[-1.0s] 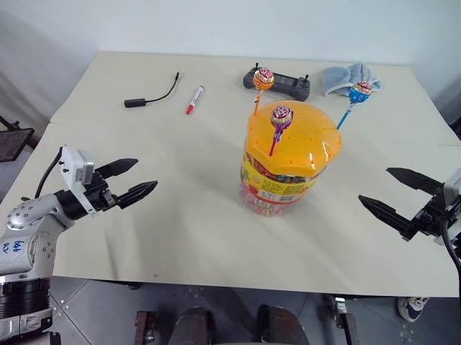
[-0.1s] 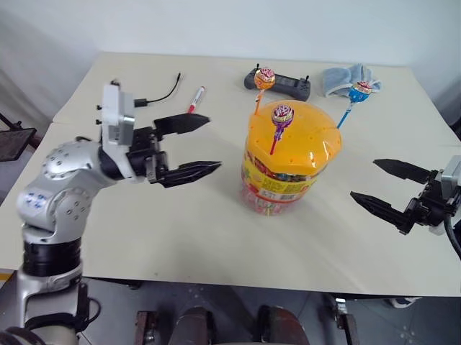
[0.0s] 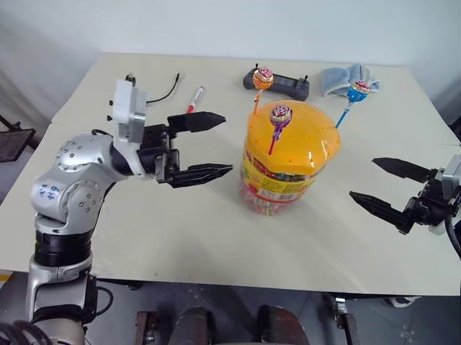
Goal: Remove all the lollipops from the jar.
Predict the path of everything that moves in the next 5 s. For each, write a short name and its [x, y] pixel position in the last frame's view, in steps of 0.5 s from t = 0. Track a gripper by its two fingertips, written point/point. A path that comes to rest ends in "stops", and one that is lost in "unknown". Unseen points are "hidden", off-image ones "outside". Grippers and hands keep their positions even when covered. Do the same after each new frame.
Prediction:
purple lollipop: [279, 128] [279, 128] [289, 127] [274, 72] [189, 72] [131, 161] [122, 185] [124, 185] [124, 186] [122, 187] [119, 188]
orange lollipop: [262, 86] [262, 86] [267, 86] [269, 86] [265, 85] [267, 85] [267, 85] [267, 85] [257, 79] [230, 66] [204, 52]
left gripper: [226, 119]/[233, 167] [268, 129]/[266, 167] [283, 139]/[283, 150] [271, 91]/[271, 95] [188, 89]/[189, 92] [131, 167]/[130, 171] [135, 157]/[137, 161] [201, 86]/[219, 115] [240, 64]/[249, 94] [225, 59]/[230, 76] [210, 55]/[212, 58]
right gripper: [372, 160]/[349, 192] [381, 162]/[354, 192] [394, 158]/[364, 189] [392, 151]/[364, 188] [376, 145]/[354, 184] [355, 144]/[339, 184] [352, 144]/[336, 182] [369, 136]/[347, 176] [382, 132]/[355, 173] [384, 131]/[356, 171] [386, 129]/[357, 169]

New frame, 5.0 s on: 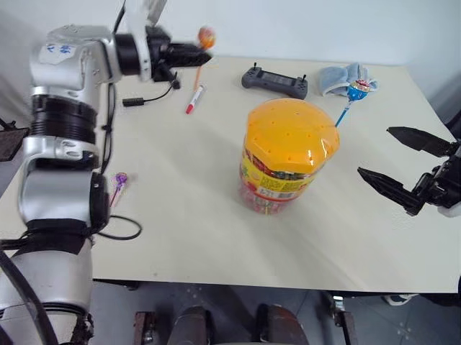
orange lollipop: [204, 52] [151, 172] [169, 181] [182, 183] [185, 182] [185, 182] [185, 182] [180, 184] stops
blue lollipop: [354, 98] [360, 99] [357, 98] [352, 97] [358, 97] [360, 94] [420, 27] [413, 177] [416, 184] [418, 191] [419, 197]
left gripper: [210, 55]/[212, 58] [153, 175]/[155, 178] [153, 177]/[161, 187] [169, 121]/[185, 147] [181, 114]/[181, 155] [186, 118]/[186, 159] [184, 118]/[184, 158] [180, 120]/[179, 160] [172, 138]/[175, 172] [163, 156]/[170, 185] [152, 179]/[162, 203]
right gripper: [386, 129]/[357, 169] [373, 124]/[348, 163] [370, 120]/[347, 158] [382, 111]/[356, 146] [369, 93]/[342, 121] [350, 100]/[346, 103] [409, 31]/[406, 35] [411, 175]/[408, 178] [383, 183]/[378, 196] [355, 190]/[347, 214] [333, 199]/[323, 231]

